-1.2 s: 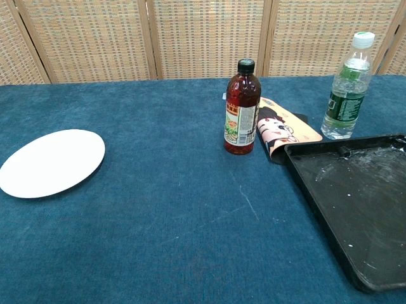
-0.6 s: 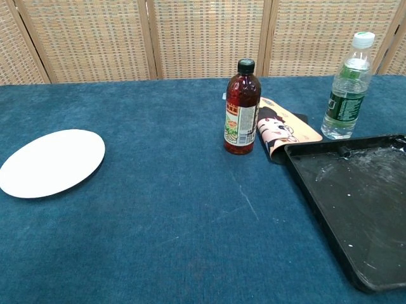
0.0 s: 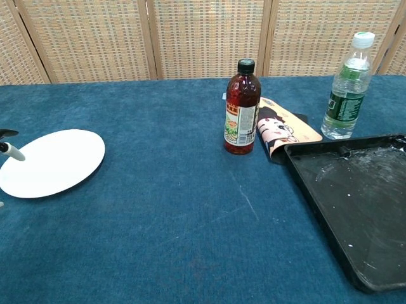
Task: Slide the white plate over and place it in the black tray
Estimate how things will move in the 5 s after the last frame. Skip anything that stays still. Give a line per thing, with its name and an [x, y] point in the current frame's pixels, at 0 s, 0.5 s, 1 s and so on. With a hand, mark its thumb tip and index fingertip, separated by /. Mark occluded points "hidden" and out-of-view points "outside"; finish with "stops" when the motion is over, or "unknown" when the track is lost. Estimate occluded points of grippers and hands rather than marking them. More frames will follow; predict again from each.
white paper plate: [52, 163] [52, 163] [53, 162] [54, 152] [59, 138] [100, 128] [186, 148] [241, 192] [226, 213] [218, 220] [216, 224]
left robot hand: [3, 204]/[23, 159] [24, 206]/[42, 168] [37, 199]/[53, 167] [39, 173]/[48, 162] [37, 139]/[41, 134] [69, 115]/[74, 110] [152, 127]/[160, 122] [207, 164]/[218, 164] [168, 203]/[214, 149] [96, 172]/[143, 97] [44, 135]/[82, 60]

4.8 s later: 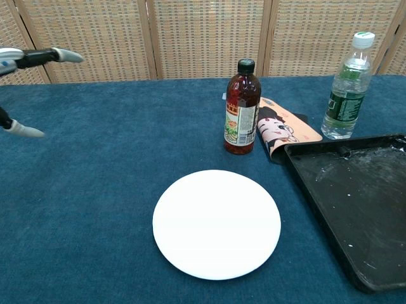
white paper plate: [216, 224] [216, 224] [216, 224] [216, 224] [213, 220] [197, 192] [190, 181] [190, 185] [216, 167] [320, 131] [355, 139]
right robot hand: outside [351, 234]/[270, 153] [286, 281]/[198, 232] [273, 284]/[192, 246] [253, 269]/[184, 232] [225, 215]/[180, 190] [217, 194]/[204, 189] [218, 187]/[213, 188] [240, 141]/[234, 144] [357, 98]/[347, 103] [390, 108]/[381, 112]

